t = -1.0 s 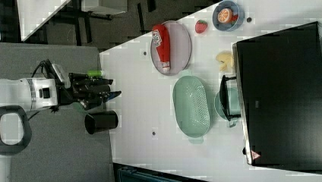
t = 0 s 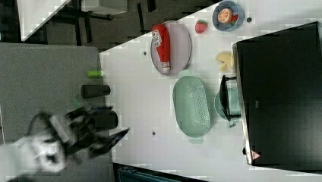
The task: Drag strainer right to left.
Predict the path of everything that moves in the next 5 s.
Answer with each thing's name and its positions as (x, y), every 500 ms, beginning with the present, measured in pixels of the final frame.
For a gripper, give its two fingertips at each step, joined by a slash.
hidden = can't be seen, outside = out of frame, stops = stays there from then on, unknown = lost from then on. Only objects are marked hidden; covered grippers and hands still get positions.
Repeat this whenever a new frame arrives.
green oval strainer: (192, 107) (192, 107) (192, 107) (191, 106) (187, 106) (179, 106) (171, 106) (163, 107) (155, 107) (148, 108) (142, 110)
black robot gripper: (113, 108)/(129, 129) (144, 103)/(155, 124) (175, 98)/(181, 119) (189, 99)/(192, 119) (189, 102)/(190, 122) (180, 101)/(181, 121) (171, 100)/(173, 119) (162, 101)/(164, 119) (154, 102)/(156, 119) (147, 103)/(150, 120) (142, 105)/(143, 121)

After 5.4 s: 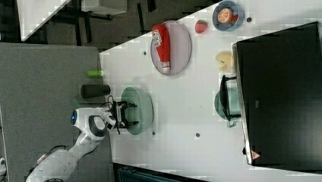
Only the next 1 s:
black robot gripper: (137, 106)/(139, 122) (127, 104)/(128, 121) (116, 103)/(116, 120)

